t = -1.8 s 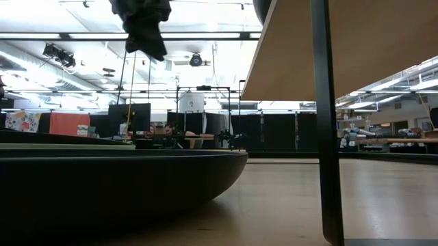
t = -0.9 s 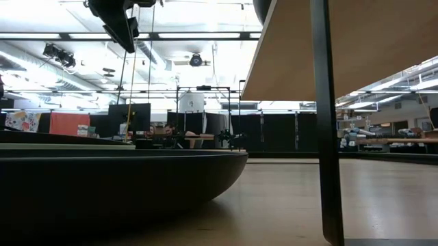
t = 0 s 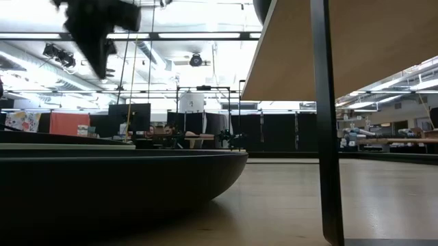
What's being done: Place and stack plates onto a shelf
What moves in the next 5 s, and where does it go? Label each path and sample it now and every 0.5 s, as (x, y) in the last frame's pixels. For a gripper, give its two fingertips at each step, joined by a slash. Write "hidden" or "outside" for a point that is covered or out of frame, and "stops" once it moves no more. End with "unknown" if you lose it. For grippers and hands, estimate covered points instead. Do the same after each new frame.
translucent blue plate: hidden hidden hidden hidden hidden (60, 133) (65, 133) (74, 134) (87, 130) (119, 103) (147, 82)
black plate: (49, 149) (49, 149) (49, 149) (49, 149) (49, 142) (49, 137) (52, 140) (56, 144) (59, 148) stops
robot's left gripper: (100, 83)/(97, 79) (61, 130)/(59, 130) (48, 143)/(50, 145) (53, 144)/(55, 145) (43, 156)/(47, 157) (45, 156)/(46, 157) (45, 156)/(46, 156) (61, 138)/(61, 138) (79, 116)/(79, 116) (108, 86)/(108, 86) (132, 61)/(132, 61)
robot's right gripper: (317, 71)/(323, 76) (317, 71)/(323, 76) (317, 71)/(323, 76) (317, 71)/(323, 76) (317, 71)/(323, 76) (317, 71)/(323, 76) (317, 71)/(323, 76) (317, 71)/(323, 76) (317, 71)/(323, 76) (308, 65)/(314, 70) (291, 47)/(296, 54)

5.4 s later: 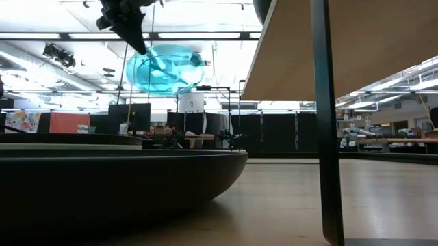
translucent blue plate: (165, 70) (184, 59) (190, 56) (192, 54) (195, 52) (196, 51) (204, 51) (227, 40) (257, 23) (274, 25) (284, 41)
robot's left gripper: (145, 53)/(145, 53) (164, 47)/(164, 47) (166, 45)/(166, 45) (168, 44)/(168, 44) (169, 43)/(169, 43) (169, 43)/(171, 42) stops
robot's right gripper: (271, 30)/(275, 38) (239, 33)/(243, 40) (224, 39)/(229, 46) (222, 46)/(226, 52) (224, 49)/(225, 51) (224, 50)/(224, 50) (229, 53)/(229, 53) (256, 40)/(256, 40) (289, 26)/(289, 26) (307, 35)/(307, 35) (320, 47)/(320, 47)

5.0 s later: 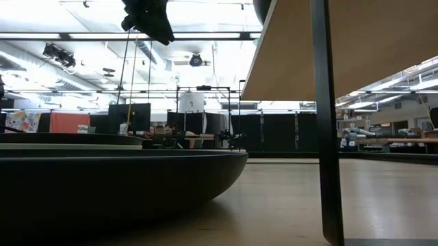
robot's left gripper: (168, 44)/(173, 41) (168, 44)/(173, 41) (168, 44)/(173, 41) (168, 44)/(173, 41) (168, 44)/(173, 41) (168, 44)/(173, 41) (168, 44)/(173, 41) (166, 46)/(171, 42) (161, 52)/(162, 49) (143, 84)/(142, 83) (119, 120)/(116, 119)
robot's right gripper: (320, 47)/(320, 47) (323, 51)/(324, 51) (320, 58)/(321, 59) (320, 58)/(321, 59) (318, 57)/(321, 63) (316, 57)/(321, 66) stops

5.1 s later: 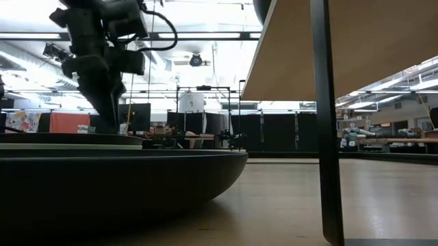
black plate: (59, 148) (59, 148) (59, 148) (59, 148) (59, 148) (59, 148) (59, 148) (68, 146) (79, 144) (107, 117) (138, 76)
pale green plate: (58, 159) (58, 159) (58, 159) (58, 159) (58, 159) (58, 159) (58, 159) (66, 155) (71, 158) stops
robot's left gripper: (116, 125)/(112, 124) (107, 139)/(105, 139) (102, 145)/(100, 145) (101, 145)/(99, 145) (101, 145)/(99, 145) (99, 146)/(97, 146) (96, 146)/(95, 146) (96, 146)/(96, 146) (102, 128)/(102, 128) (118, 96)/(117, 96) (137, 62)/(137, 62)
robot's right gripper: (316, 55)/(322, 67) (316, 55)/(322, 67) (316, 55)/(322, 67) (316, 55)/(322, 67) (316, 55)/(322, 67) (320, 44)/(324, 58) (328, 46)/(331, 58) (327, 46)/(331, 58) (327, 46)/(331, 58) (319, 38)/(322, 51) (295, 20)/(299, 35)

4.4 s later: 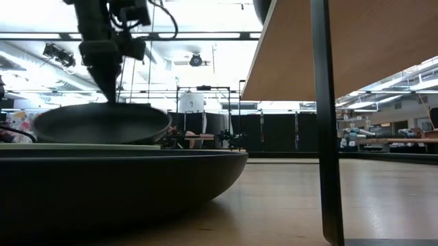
black plate: (101, 126) (132, 84) (148, 70) (159, 63) (171, 55) (175, 52) (178, 53) (182, 57) (185, 52) (190, 45) (196, 34)
robot's left gripper: (114, 103)/(114, 103) (133, 68)/(133, 68) (147, 47)/(147, 47) (149, 47)/(149, 46) (156, 43)/(157, 43) (157, 43)/(157, 43) (158, 42)/(158, 42) (158, 41)/(158, 41) (159, 41)/(160, 39) (164, 36)/(166, 32) (152, 18)/(154, 12)
robot's right gripper: (323, 41)/(326, 54) (302, 22)/(305, 37) (263, 13)/(268, 28) (232, 28)/(238, 42) (219, 31)/(225, 46) (215, 30)/(221, 44) (216, 37)/(221, 47) (220, 46)/(221, 49) (221, 50)/(222, 51) (223, 55)/(224, 56) (225, 57)/(225, 58)

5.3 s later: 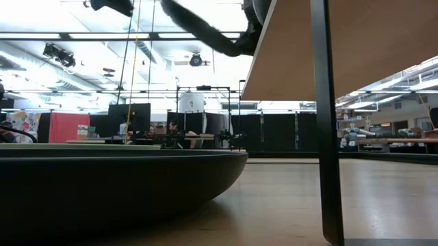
black plate: (201, 26) (228, 2) hidden hidden hidden hidden hidden hidden hidden hidden hidden
robot's left gripper: (131, 17)/(132, 11) (135, 41)/(135, 35) (140, 79)/(141, 74) (140, 84)/(140, 79) stops
robot's right gripper: (228, 48)/(229, 49) (257, 10)/(257, 11) outside outside outside (338, 18)/(338, 19) (335, 23)/(334, 25) (335, 21)/(334, 27) (337, 14)/(333, 33) (339, 11)/(332, 35) outside/(328, 22)

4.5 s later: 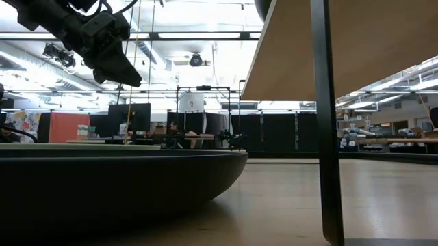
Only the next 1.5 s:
robot's right gripper: (339, 11)/(332, 35) outside/(328, 19) outside/(380, 4) outside

